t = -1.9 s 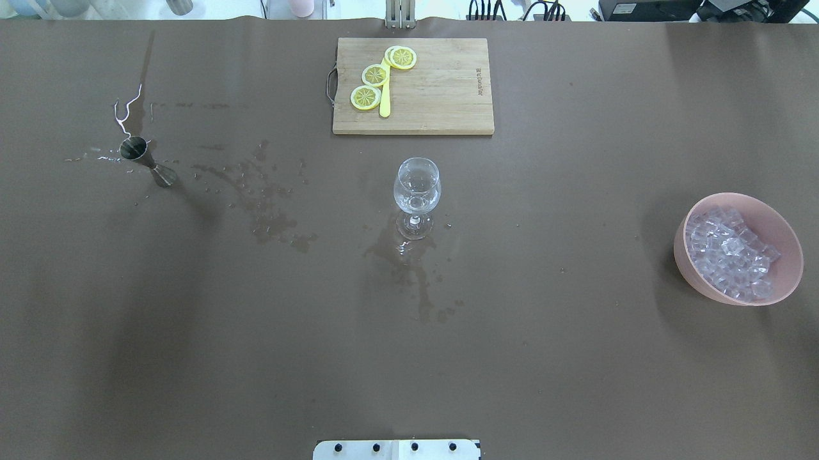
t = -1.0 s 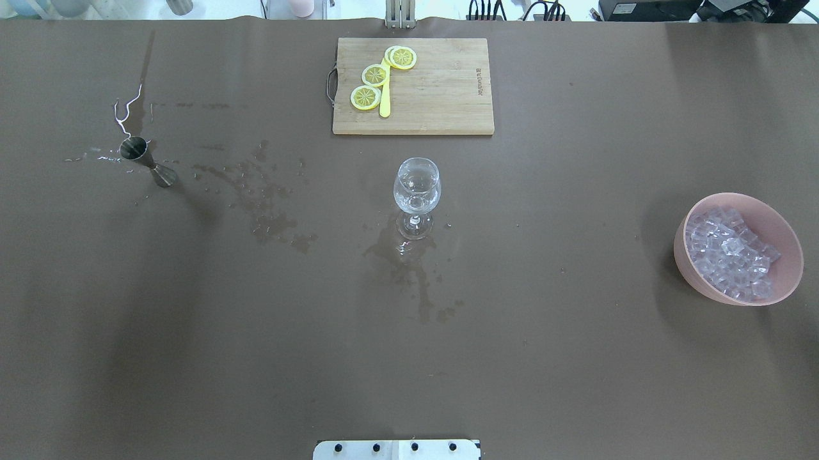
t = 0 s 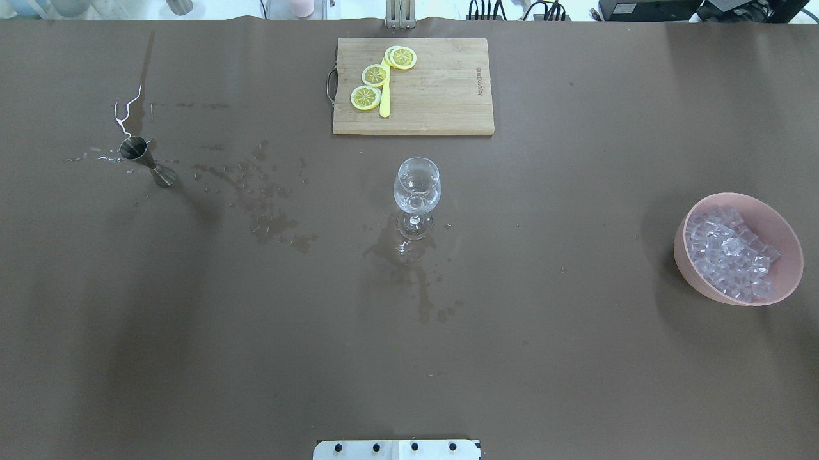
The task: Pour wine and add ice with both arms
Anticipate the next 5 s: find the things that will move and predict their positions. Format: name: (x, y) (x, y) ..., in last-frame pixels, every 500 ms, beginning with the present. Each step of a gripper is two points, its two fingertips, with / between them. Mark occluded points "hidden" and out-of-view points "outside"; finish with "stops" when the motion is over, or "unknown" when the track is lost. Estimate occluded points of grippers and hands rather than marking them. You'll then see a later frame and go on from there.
robot's left gripper: outside outside outside outside outside/(4, 152) outside/(37, 160) (40, 175)/(91, 170) (96, 187)/(146, 182) (131, 191)/(177, 188) (124, 187)/(173, 186) (126, 183)/(174, 181)

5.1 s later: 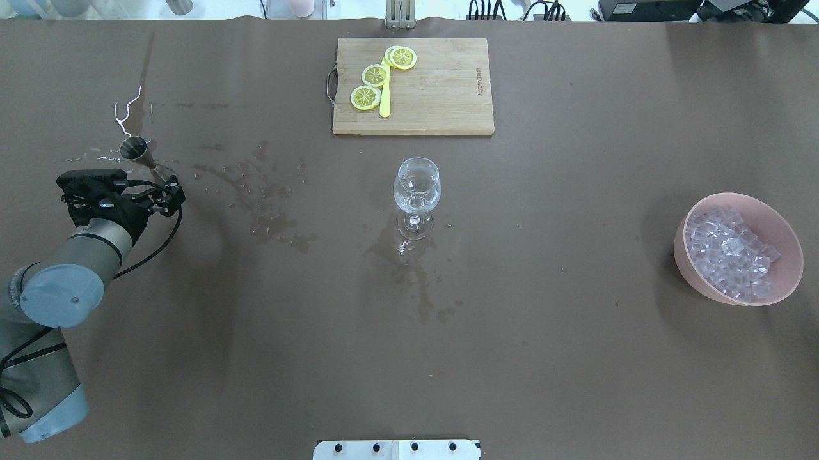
metal jigger: (147, 161) (147, 161) (147, 161) (147, 161) (147, 161) (147, 161) (148, 156) (149, 149) (160, 124) (192, 122) (221, 121)
robot's left gripper: (128, 181)/(176, 179) (133, 178)/(180, 176) (129, 170)/(176, 167) (134, 164)/(177, 161) (139, 159)/(172, 156) (138, 159)/(170, 157) (145, 157)/(165, 156) (153, 148)/(164, 147) (164, 121)/(176, 122) (198, 122)/(210, 123) (231, 120)/(242, 123)

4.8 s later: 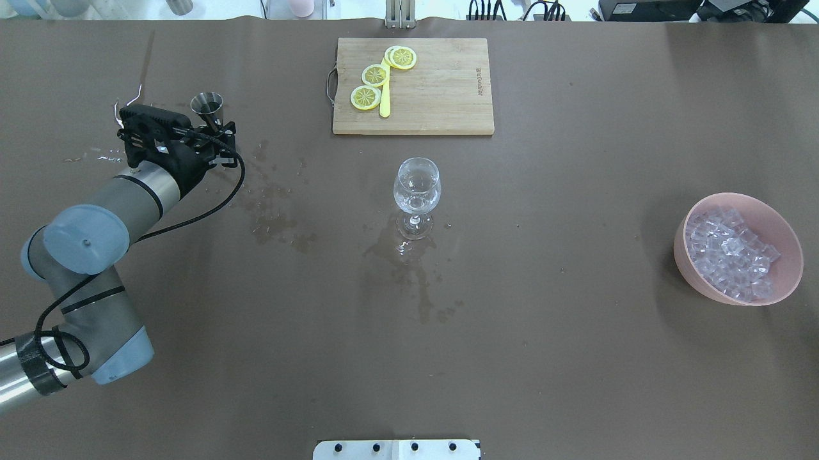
metal jigger: (218, 123) (227, 118) (253, 123) (288, 134) (323, 154) (348, 180) (374, 206) (381, 219) (384, 214) (388, 194) (387, 190)
robot's left gripper: (225, 123)/(235, 126) (233, 118)/(245, 121) (250, 125)/(262, 129) (297, 140)/(307, 145) (329, 161)/(339, 168) (359, 187)/(369, 195) (371, 207)/(380, 216) (376, 220)/(385, 230) (373, 207)/(382, 217) (382, 186)/(392, 195) (381, 181)/(391, 190)

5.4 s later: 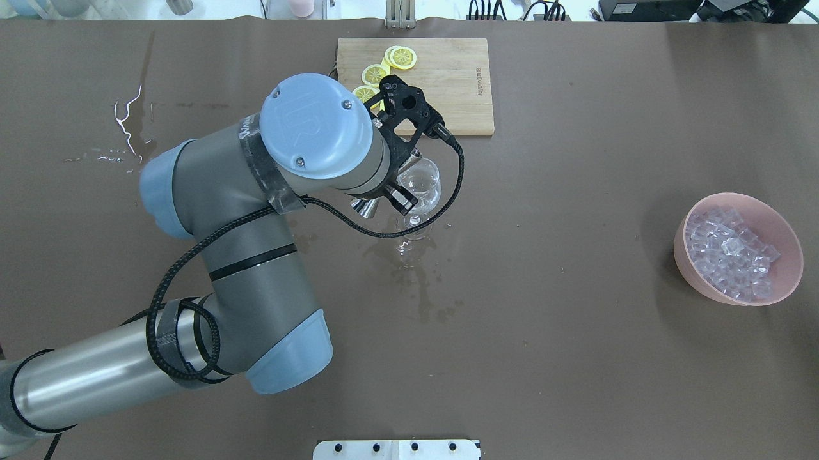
metal jigger: (386, 187) (384, 186) (382, 186) (381, 184) (382, 179) (387, 171) (387, 161) (374, 155) (356, 155) (321, 149) (284, 123)
robot's left gripper: (382, 180)/(392, 189) (382, 181)/(392, 191) (380, 182)/(389, 192) (375, 183)/(384, 193) (369, 183)/(377, 195) (377, 177)/(384, 189) (360, 159)/(367, 171) (351, 155)/(358, 168) (339, 157)/(347, 170) (323, 154)/(333, 164) (285, 123)/(296, 131)

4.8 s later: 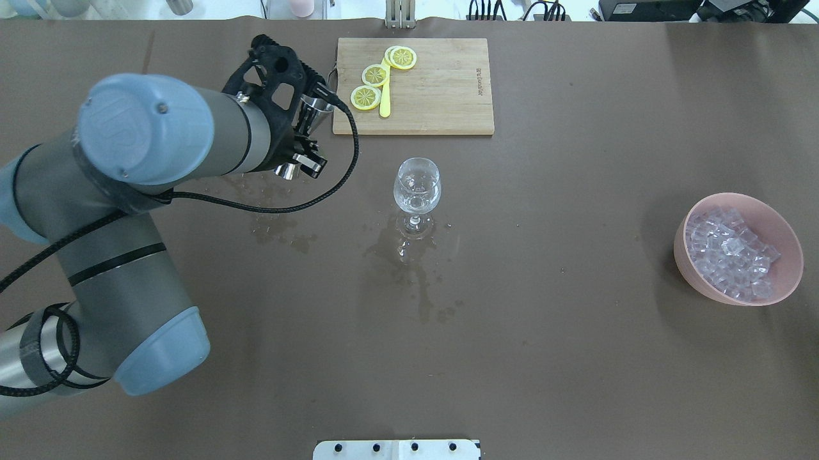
metal jigger: (303, 134) (245, 111) (196, 105) (161, 113) (135, 119) (128, 127) (145, 147) (162, 159) (180, 170) (186, 174) (191, 179)
robot's left gripper: (300, 134)/(311, 143) (250, 108)/(262, 114) (206, 104)/(218, 107) (169, 119)/(180, 119) (137, 114)/(148, 113) (134, 125)/(145, 124) (150, 143)/(161, 142) (176, 161)/(187, 161) (185, 164)/(196, 164) (194, 170)/(205, 170) (199, 173)/(209, 173)

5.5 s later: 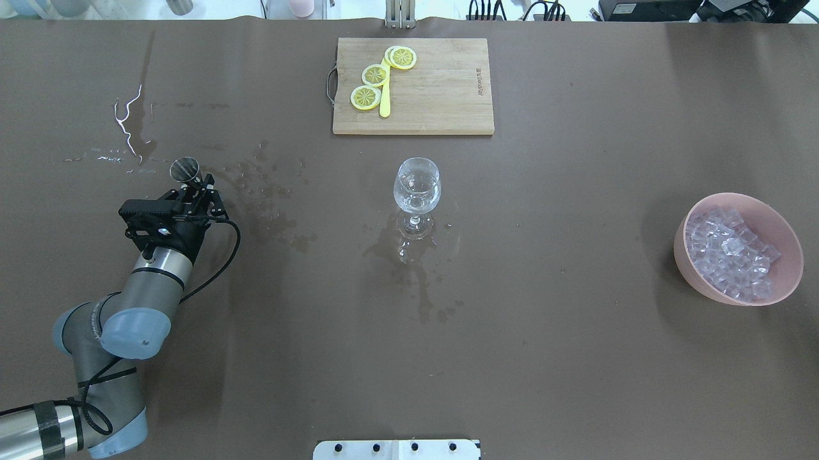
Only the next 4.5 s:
robot's left gripper: (201, 177)/(212, 177) (204, 177)/(215, 177) (198, 178)/(216, 179) (192, 178)/(220, 180) (165, 178)/(215, 184) (156, 175)/(206, 181) (152, 175)/(202, 183) (114, 154)/(164, 163) (72, 138)/(122, 145) (72, 135)/(123, 141)
robot's right gripper: outside outside outside outside outside outside outside outside (770, 181)/outside (761, 221)/(815, 227)

